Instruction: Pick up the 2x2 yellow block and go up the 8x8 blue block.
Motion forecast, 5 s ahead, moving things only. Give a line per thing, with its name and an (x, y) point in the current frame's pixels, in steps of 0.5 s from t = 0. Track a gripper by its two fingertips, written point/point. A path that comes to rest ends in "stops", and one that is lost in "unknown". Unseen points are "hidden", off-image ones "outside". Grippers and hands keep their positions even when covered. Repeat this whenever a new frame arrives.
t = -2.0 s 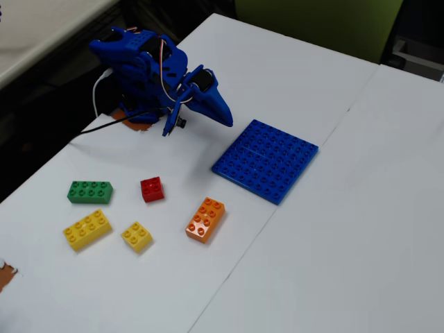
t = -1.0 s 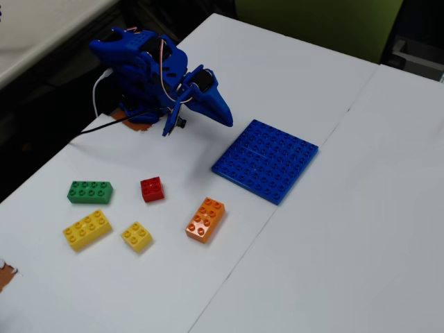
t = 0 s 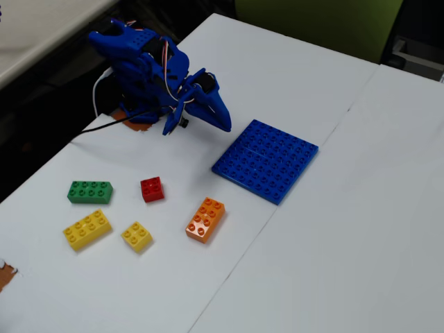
blue robot gripper: (228, 132)/(230, 129) (207, 143)/(213, 139) (185, 155)/(196, 151) (160, 181)/(177, 173) (135, 212)/(158, 199) (128, 228)/(153, 213) (127, 240)/(151, 225) (127, 244)/(150, 229) (126, 247)/(146, 232) (140, 224)/(159, 209) (158, 194)/(176, 179)

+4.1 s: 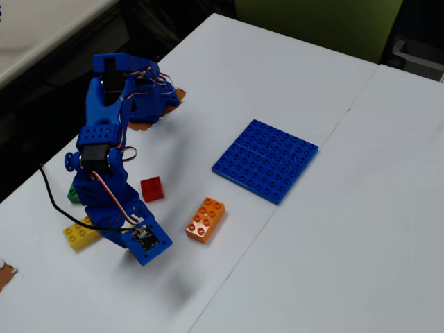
yellow 2x2 block: hidden hidden hidden (194, 146) (236, 111) (259, 107) (266, 118) (268, 120) (268, 122) stops
blue robot gripper: (126, 248)/(145, 233) (143, 218)/(162, 203) (161, 188)/(180, 173) (184, 158)/(202, 142) (228, 124)/(244, 107) (251, 120)/(265, 102) (258, 130)/(271, 113) (260, 132)/(273, 115) stops

